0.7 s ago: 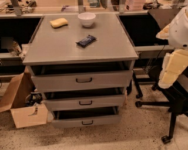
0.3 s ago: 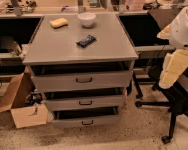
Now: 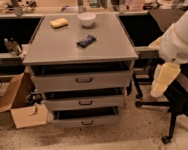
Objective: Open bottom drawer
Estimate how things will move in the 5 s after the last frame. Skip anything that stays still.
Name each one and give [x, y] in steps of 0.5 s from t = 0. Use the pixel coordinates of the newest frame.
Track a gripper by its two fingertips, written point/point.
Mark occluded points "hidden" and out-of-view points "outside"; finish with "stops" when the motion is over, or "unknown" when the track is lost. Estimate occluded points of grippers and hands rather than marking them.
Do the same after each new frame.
white gripper with yellow fingers: [149, 46]/[155, 96] [126, 77]/[131, 120] [118, 87]/[123, 128] [112, 97]/[117, 133] [109, 105]/[112, 135] [108, 110]/[109, 137] [107, 112]/[108, 138] [106, 112]/[108, 136] [105, 112]/[107, 135] [105, 113]/[107, 134] [105, 117]/[106, 130]

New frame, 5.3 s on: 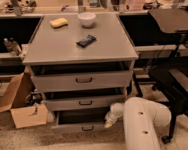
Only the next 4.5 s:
gray drawer with black handle: [87, 120] [87, 121] [87, 122] [87, 122] [87, 122] [87, 122] [87, 123] [87, 126] [87, 129] [87, 131]
white gripper with yellow fingers: [105, 120]/[105, 127] [105, 121]/[105, 128] [105, 122]/[105, 129] [104, 121]/[106, 131] [104, 118]/[106, 135] [103, 117]/[107, 139] [103, 122]/[107, 144] [103, 130]/[107, 146] [103, 138]/[104, 145] [103, 141]/[105, 148]

